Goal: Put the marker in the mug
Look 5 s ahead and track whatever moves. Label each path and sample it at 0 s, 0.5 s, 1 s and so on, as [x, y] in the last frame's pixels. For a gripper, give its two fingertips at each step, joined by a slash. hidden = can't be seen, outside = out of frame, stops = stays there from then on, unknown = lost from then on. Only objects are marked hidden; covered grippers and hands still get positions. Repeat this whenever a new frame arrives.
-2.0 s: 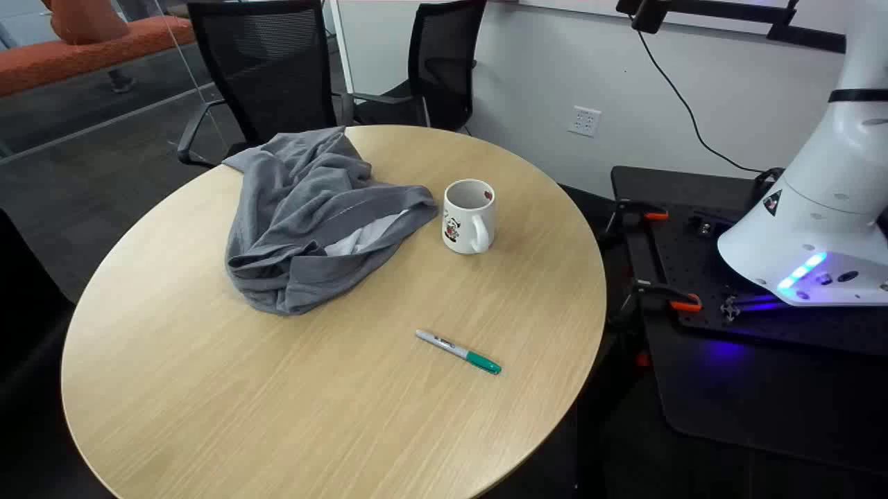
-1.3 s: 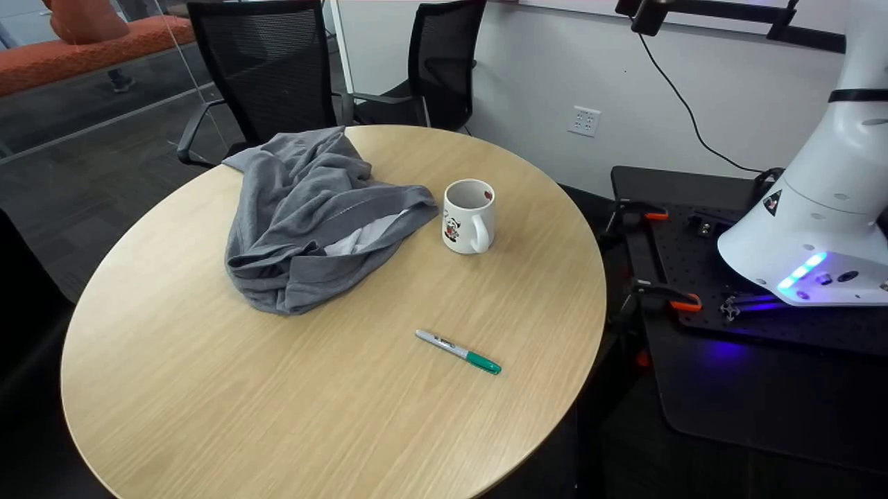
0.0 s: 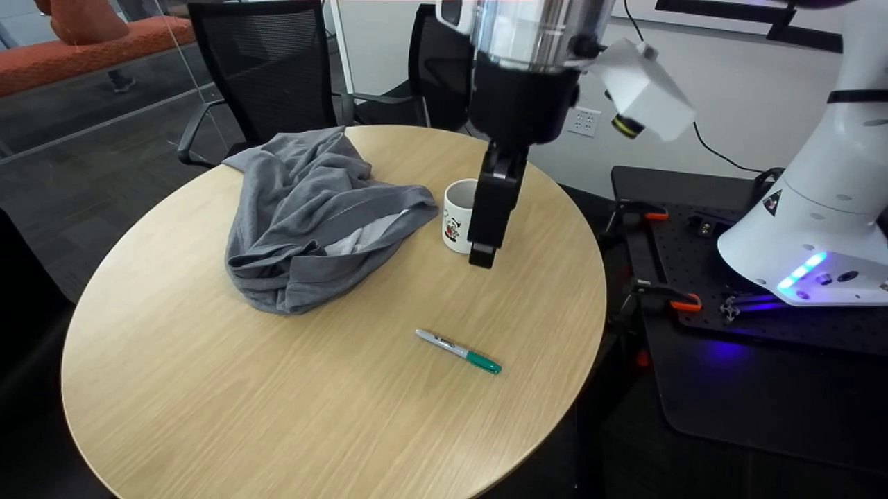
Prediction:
gray marker with green cap: [459, 352] [459, 352] [459, 352] [459, 352] [459, 352] [459, 352] [459, 352] [459, 352] [461, 344] [462, 332] [464, 321]
gripper: [492, 210]/[479, 260] [488, 275]/[471, 328] [467, 298]/[446, 347] [466, 301]/[445, 350] [468, 315]/[450, 367] [460, 315]/[440, 365] [457, 321]/[437, 368] [457, 333]/[442, 367] [452, 347]/[449, 355] [464, 367]/[462, 375] [462, 328]/[461, 336]

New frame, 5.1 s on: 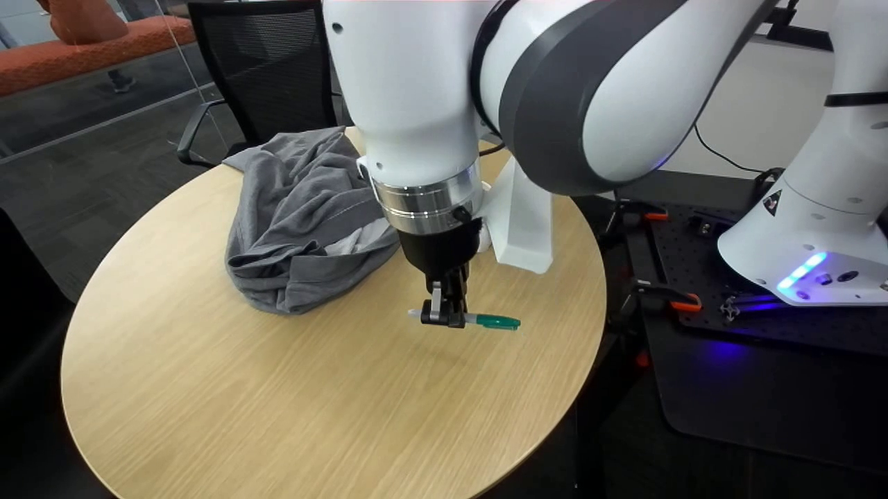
gray marker with green cap: [465, 317] [451, 267] [437, 217] [436, 209] [414, 190] hidden hidden hidden hidden hidden hidden
gripper: [457, 314]/[455, 323] [433, 271]/[431, 279] [428, 214]/[425, 221] [430, 208]/[427, 215] [404, 183]/[398, 190] [400, 144]/[392, 149] [432, 110]/[424, 112] [485, 104]/[476, 105] [486, 127]/[477, 127] [476, 139]/[468, 139] [470, 157]/[463, 157]

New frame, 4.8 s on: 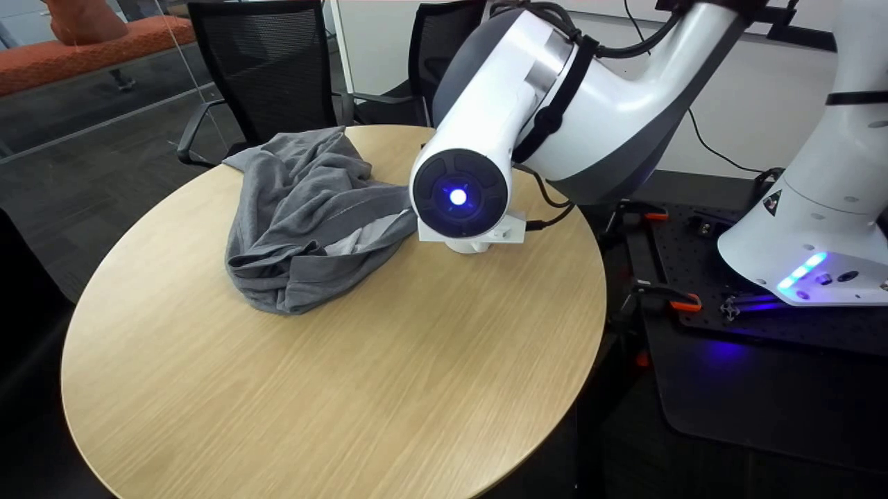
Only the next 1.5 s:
gripper: [472, 149]/[464, 149] [476, 161]/[455, 162] [484, 158]/[435, 159] [479, 146]/[425, 144]

